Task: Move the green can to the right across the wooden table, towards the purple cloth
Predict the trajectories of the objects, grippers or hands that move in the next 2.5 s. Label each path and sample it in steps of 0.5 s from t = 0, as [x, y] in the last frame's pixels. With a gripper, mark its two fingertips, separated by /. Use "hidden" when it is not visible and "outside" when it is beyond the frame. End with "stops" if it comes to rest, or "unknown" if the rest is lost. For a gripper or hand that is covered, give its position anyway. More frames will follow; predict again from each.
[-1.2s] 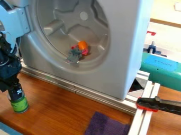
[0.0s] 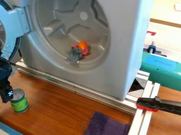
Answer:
green can: [19, 101] [24, 102] [29, 103] [48, 106] [50, 106] [50, 106]
black robot gripper: [5, 103]/[8, 101] [14, 105]/[18, 104] [24, 108]/[28, 106] [44, 118]/[48, 116] [44, 118]/[48, 116] [33, 107]/[37, 105]

